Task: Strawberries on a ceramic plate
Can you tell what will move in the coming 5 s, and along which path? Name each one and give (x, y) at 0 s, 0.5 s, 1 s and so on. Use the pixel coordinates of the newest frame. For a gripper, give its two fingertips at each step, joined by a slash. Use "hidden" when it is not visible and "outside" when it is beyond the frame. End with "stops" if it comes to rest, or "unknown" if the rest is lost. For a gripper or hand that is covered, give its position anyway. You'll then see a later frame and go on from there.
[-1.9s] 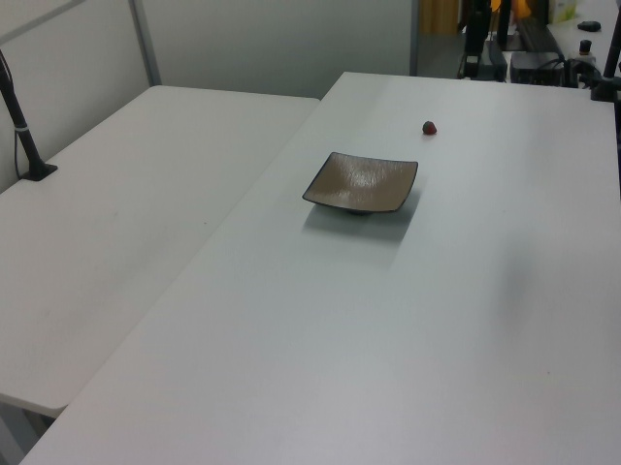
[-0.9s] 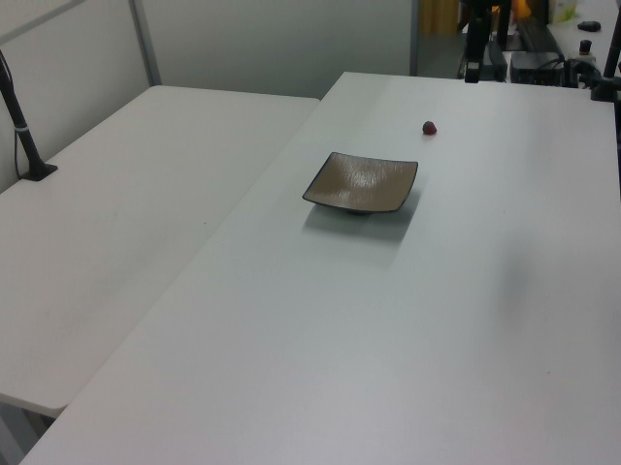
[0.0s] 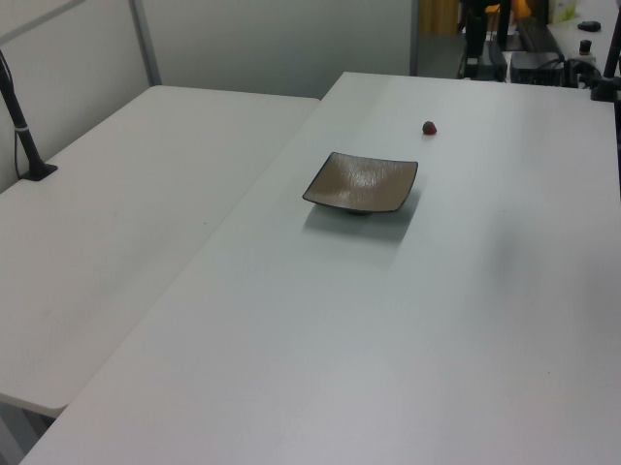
gripper: (472, 61)/(471, 77) (462, 58)/(458, 74) (456, 65)/(450, 81) (447, 64)/(438, 80) (433, 69)/(422, 85) (429, 75)/(416, 92) (426, 80)/(413, 97) (427, 87)/(414, 104) (436, 91)/(425, 111) (429, 101)/(419, 122) (433, 111)/(422, 132)

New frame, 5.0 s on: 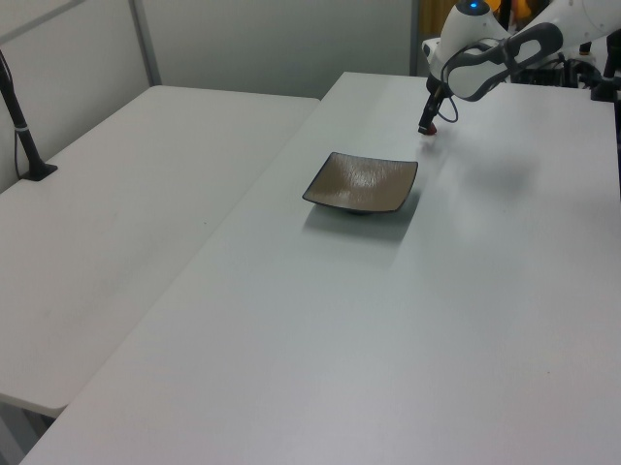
red strawberry: (429, 128) (429, 128) (429, 129) (430, 106) (436, 93) (428, 92) (405, 111) (386, 133) (373, 155) (368, 178) (371, 184)
gripper: (433, 111)/(423, 132) (433, 120)/(426, 135) (431, 126)/(428, 133) (430, 105)/(426, 112) (439, 92)/(435, 97) (434, 89)/(430, 93) (407, 108)/(405, 112) (387, 134)/(384, 138) (374, 155)/(371, 160) (370, 178)/(367, 183) (373, 180)/(368, 188)

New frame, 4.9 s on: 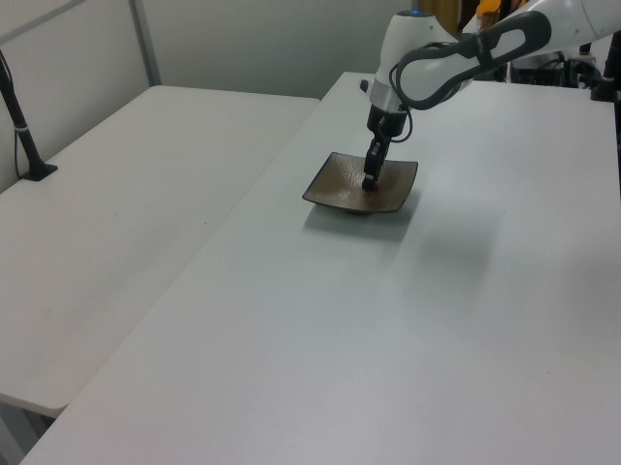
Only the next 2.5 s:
gripper: (372, 181)/(368, 187) (377, 153)/(368, 168) (440, 78)/(432, 87) (476, 44)/(470, 53) (477, 47)/(469, 58) (466, 63)/(458, 79)

